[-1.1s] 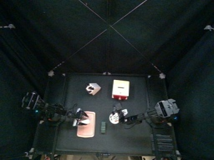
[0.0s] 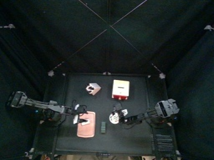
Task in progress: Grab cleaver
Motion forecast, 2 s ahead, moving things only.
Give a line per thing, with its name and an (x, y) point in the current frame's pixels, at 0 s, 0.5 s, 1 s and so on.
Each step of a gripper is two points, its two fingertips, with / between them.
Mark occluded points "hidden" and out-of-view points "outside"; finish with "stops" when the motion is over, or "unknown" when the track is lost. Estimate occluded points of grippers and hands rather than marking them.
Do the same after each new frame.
left gripper: (88, 121)/(88, 114) (86, 102)/(84, 95) (86, 90)/(83, 84) (89, 91)/(86, 85) (91, 91)/(89, 85)
right gripper: (112, 114)/(116, 112) (113, 109)/(116, 107) (113, 107)/(116, 105) stops

